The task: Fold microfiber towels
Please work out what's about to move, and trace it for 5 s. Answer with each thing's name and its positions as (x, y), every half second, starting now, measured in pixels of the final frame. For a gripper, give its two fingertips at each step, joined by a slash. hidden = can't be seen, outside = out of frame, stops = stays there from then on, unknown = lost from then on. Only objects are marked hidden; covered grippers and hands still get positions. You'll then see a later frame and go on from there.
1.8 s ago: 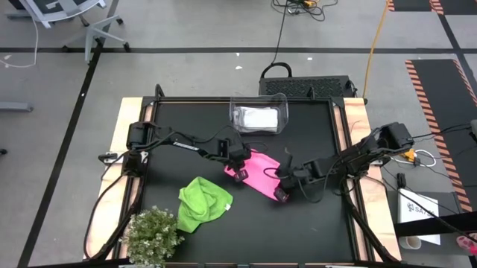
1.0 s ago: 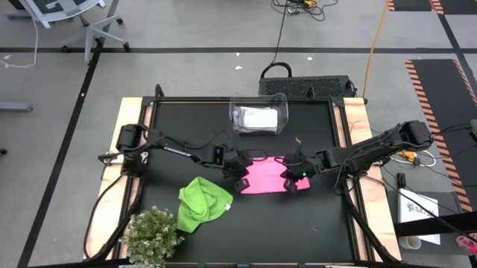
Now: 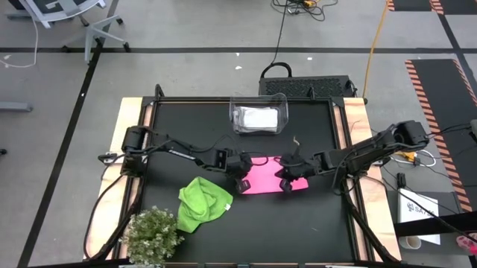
robot's left gripper: (248, 174)/(248, 174) (265, 170)/(265, 171) (263, 170)/(263, 170) (263, 168)/(263, 168) (258, 184)/(258, 184) (258, 184)/(258, 184) (254, 177)/(255, 179) (240, 163)/(242, 167) (240, 164)/(241, 169) (240, 164)/(241, 170) (239, 171)/(240, 176)
robot's right gripper: (275, 175)/(275, 175) (272, 162)/(272, 162) (281, 160)/(281, 160) (277, 160)/(277, 160) (269, 175)/(269, 175) (268, 177)/(268, 177) (282, 173)/(282, 173) (289, 164)/(291, 158) (291, 164)/(295, 156) (293, 167)/(298, 159) (295, 165)/(297, 161)

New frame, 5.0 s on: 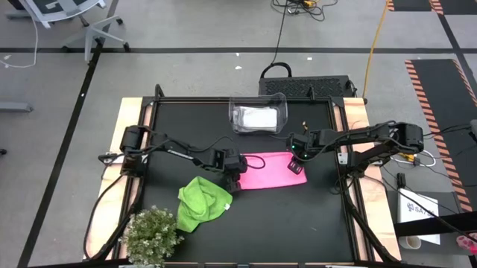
pink microfiber towel: (271, 170) (273, 172) (274, 172) (274, 172) (273, 172) (266, 170) (260, 170) stops
robot's right gripper: (295, 165)/(297, 161) (297, 164)/(297, 164) (300, 164)/(300, 164) (300, 165)/(300, 165) (295, 165)/(295, 165) (286, 159)/(286, 159) (261, 156)/(261, 156) (249, 168)/(249, 168) (250, 165)/(250, 165) (247, 164)/(249, 163) (256, 164)/(258, 163)

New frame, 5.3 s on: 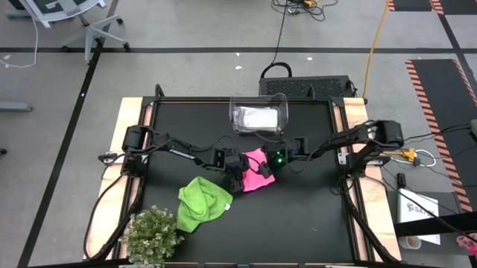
robot's right gripper: (256, 173)/(258, 171) (268, 169)/(270, 167) (260, 168)/(261, 167) (269, 165)/(271, 163) (261, 162)/(263, 160) (258, 165)/(259, 165) (254, 173)/(254, 173) (246, 174)/(246, 174) (261, 180)/(261, 180) (254, 181)/(254, 181) (253, 182)/(253, 182)

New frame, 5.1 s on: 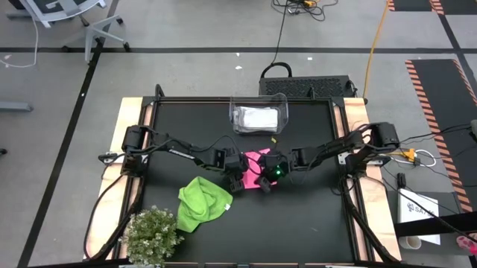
robot's left gripper: (241, 170)/(243, 175) (241, 171)/(243, 175) (241, 171)/(243, 175) (242, 171)/(243, 175) (242, 171)/(243, 175) (241, 171)/(243, 175) (241, 171)/(243, 176) (240, 172)/(241, 177) (239, 172)/(241, 177) (241, 173)/(241, 178) (255, 167)/(255, 172)
robot's right gripper: (254, 184)/(254, 184) (258, 179)/(258, 179) (249, 179)/(249, 179) (251, 170)/(251, 170) (248, 163)/(248, 163) (247, 162)/(247, 162) (248, 163)/(248, 163) (245, 165)/(245, 165) (242, 159)/(242, 159) (250, 170)/(250, 170) (254, 172)/(254, 172)

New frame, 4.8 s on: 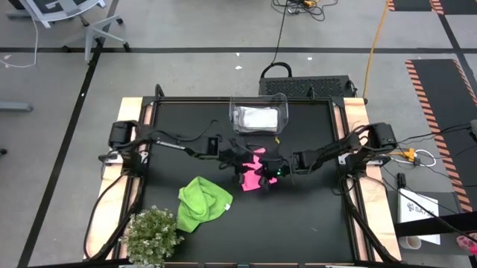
robot's left gripper: (255, 165)/(255, 170) (251, 170)/(251, 175) (250, 171)/(250, 176) (250, 172)/(250, 177) (249, 172)/(249, 177) (250, 171)/(249, 176) (250, 171)/(250, 176) (251, 171)/(252, 176) (251, 171)/(252, 176) (252, 165)/(252, 171) (242, 163)/(242, 168)
robot's right gripper: (254, 173)/(254, 173) (255, 175)/(255, 175) (263, 186)/(263, 186) (254, 162)/(254, 162) (254, 163)/(254, 163) (273, 165)/(273, 165) (270, 163)/(270, 163) (266, 175)/(266, 175) (274, 175)/(274, 175) (264, 174)/(264, 174) (255, 181)/(255, 181)

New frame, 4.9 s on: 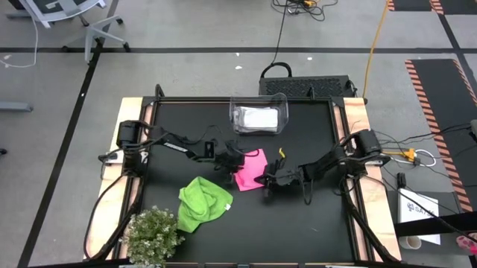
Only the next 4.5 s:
pink microfiber towel: (250, 170) (249, 172) (252, 175) (252, 177) (251, 177) stops
robot's left gripper: (244, 163)/(244, 168) (239, 165)/(240, 170) (239, 176)/(241, 180) (240, 176)/(242, 180) (242, 184)/(244, 188) (247, 175)/(247, 180) (241, 175)/(241, 177) (238, 173)/(238, 173) (245, 176)/(245, 177) (245, 180)/(245, 180)
robot's right gripper: (255, 180)/(255, 180) (254, 180)/(254, 180) (266, 180)/(266, 180) (269, 183)/(269, 183) (265, 169)/(265, 169) (258, 173)/(258, 173) (251, 168)/(251, 168) stops

